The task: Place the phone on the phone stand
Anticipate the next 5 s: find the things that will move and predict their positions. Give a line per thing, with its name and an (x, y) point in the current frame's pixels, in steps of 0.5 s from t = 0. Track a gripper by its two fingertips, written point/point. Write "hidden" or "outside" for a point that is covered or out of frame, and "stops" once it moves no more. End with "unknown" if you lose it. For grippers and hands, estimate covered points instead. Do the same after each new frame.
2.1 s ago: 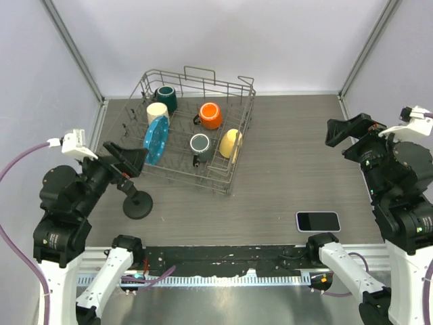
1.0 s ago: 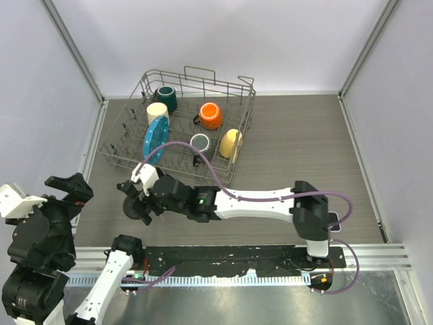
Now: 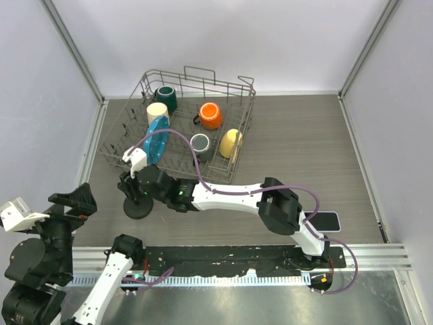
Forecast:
black phone stand: (135, 200) (177, 199) (203, 208) (203, 211) (194, 216) (183, 219) (217, 209) (206, 208) stops
robot's left gripper: (62, 199)/(86, 183) (78, 192)/(102, 178) (101, 181)/(123, 169) (108, 178)/(130, 167) (110, 180)/(131, 169) (110, 182)/(132, 172) (118, 184)/(138, 173) (122, 184)/(141, 173) (126, 184)/(145, 173) (126, 182)/(146, 172) (129, 180)/(149, 170)
robot's right gripper: (121, 187)/(129, 180) (169, 187)/(178, 181) (203, 196)/(213, 191) (202, 197)/(208, 199) (197, 199)/(199, 203) (189, 199)/(192, 203) (211, 192)/(217, 195) (209, 193)/(212, 199) (208, 192)/(211, 202) (231, 193)/(242, 200) (297, 169)/(315, 186)

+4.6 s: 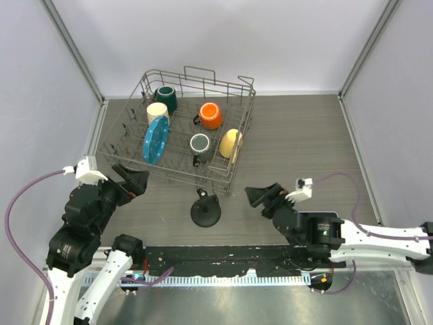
phone in lavender case: (318, 221) (318, 221) (318, 221) (318, 221) (318, 221) (314, 213) (308, 208) (304, 205) (303, 203) (298, 202) (295, 202)
robot's left gripper: (126, 181)/(147, 171) (129, 180)/(150, 170) (129, 180)/(149, 172) (137, 176)/(157, 167) (139, 175)/(159, 166) (144, 173)/(164, 164) (143, 173)/(163, 164) (138, 177)/(158, 168) stops
robot's right gripper: (248, 188)/(262, 196) (304, 177)/(322, 195) (334, 203)/(343, 226) (322, 210)/(328, 233) (320, 209)/(326, 232) (314, 198)/(326, 219) (299, 191)/(317, 206) (299, 191)/(316, 206) (298, 189)/(315, 204) (287, 192)/(307, 204) (288, 194)/(305, 205)

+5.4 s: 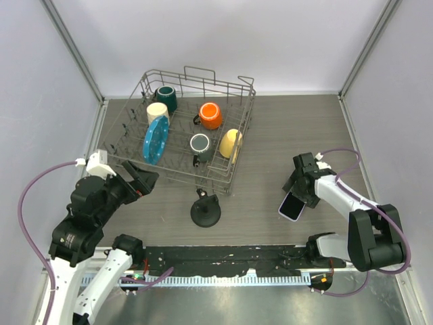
phone in lavender case: (295, 202) (283, 192) (281, 190) (281, 193) (280, 193) (279, 193) (279, 193) (279, 191) (284, 168) (261, 159) (229, 162)
robot's left gripper: (136, 182)/(157, 173) (136, 186)/(155, 178) (154, 187)/(172, 181) (157, 188)/(174, 182) (155, 188)/(172, 184) (152, 190)/(171, 187) (150, 190)/(169, 187) (149, 192)/(168, 188) (151, 192)/(168, 188) (171, 186)/(181, 181) (180, 178)/(185, 173)
robot's right gripper: (288, 193)/(305, 204) (276, 184)/(293, 193) (276, 180)/(293, 189) (275, 185)/(291, 193) (271, 188)/(290, 193) (270, 192)/(289, 197) (269, 193)/(288, 198) (270, 189)/(288, 195) (275, 166)/(293, 171) (261, 155)/(276, 154) (214, 176)/(225, 166)

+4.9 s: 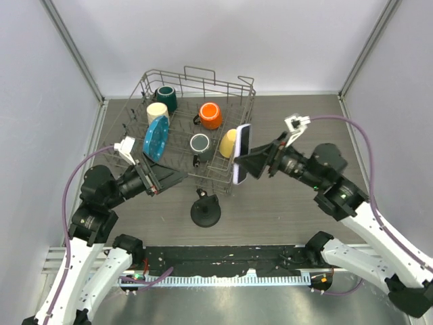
phone in lavender case: (242, 154) (192, 184) (175, 196) (174, 198) (177, 200) (185, 207) (189, 206) (208, 179) (190, 178) (188, 178) (189, 185)
robot's left gripper: (181, 178)/(186, 172) (165, 180)/(178, 180) (166, 186)/(174, 187) (172, 190)/(174, 190) (175, 191)/(177, 192) (183, 197)/(184, 198) (179, 189)/(182, 199) (185, 187)/(183, 192) (183, 192)/(180, 198) (183, 196)/(183, 197) (184, 203)/(184, 204)
robot's right gripper: (234, 159)/(245, 152) (183, 191)/(199, 179) (168, 205)/(186, 190) (166, 207)/(184, 191) (172, 209)/(190, 192) (183, 214)/(189, 205) (188, 214)/(189, 212) (202, 185)/(203, 183) (183, 184)/(184, 182) (174, 182)/(181, 173) (185, 178)/(193, 168)

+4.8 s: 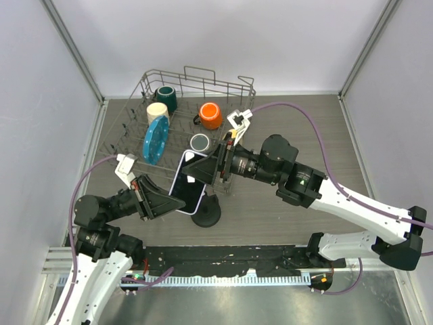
phone in lavender case: (189, 182) (191, 190) (190, 191) (212, 179) (248, 175) (263, 177) (258, 182) (250, 192) (243, 200) stops
robot's left gripper: (184, 199)/(184, 201) (183, 207)/(183, 208) (183, 208)/(183, 210) (180, 190)/(184, 196) (182, 199)/(193, 200) (189, 206)/(202, 209) (196, 203)/(202, 204) (195, 210)/(198, 213) (193, 202)/(203, 213) (191, 205)/(203, 212) (190, 208)/(195, 210)
robot's right gripper: (183, 171)/(192, 162) (191, 183)/(195, 174) (188, 180)/(191, 175) (210, 168)/(212, 166) (272, 161)/(275, 160) (258, 168)/(261, 167) (258, 173)/(261, 172) (251, 182)/(254, 181) (241, 192)/(243, 190) stops

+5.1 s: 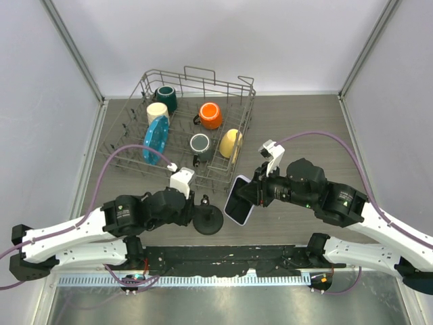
phone in lavender case: (240, 200) (239, 204) (235, 204) (234, 204) (232, 204) (229, 203) (229, 203) (224, 208) (214, 218) (203, 223) (199, 221)
black phone stand: (207, 216) (214, 215) (216, 217) (216, 217) (216, 217) (216, 217) (216, 217) (216, 218) (216, 219) (216, 220) (217, 223)
robot's left gripper: (191, 208)/(195, 210) (199, 205)/(200, 205) (201, 203)/(208, 211) (195, 204)/(201, 209) (198, 202)/(204, 207) (199, 202)/(204, 206) (198, 203)/(203, 207) (200, 203)/(202, 204) (199, 205)/(199, 205) (203, 207)/(203, 207) (203, 209)/(203, 210)
robot's right gripper: (238, 191)/(240, 189) (236, 195)/(238, 193) (233, 196)/(234, 194) (231, 196)/(233, 193) (229, 196)/(230, 193) (226, 195)/(227, 193) (227, 195)/(229, 193) (224, 193)/(225, 191) (208, 214)/(208, 211) (195, 224)/(193, 220) (193, 220)/(192, 217)

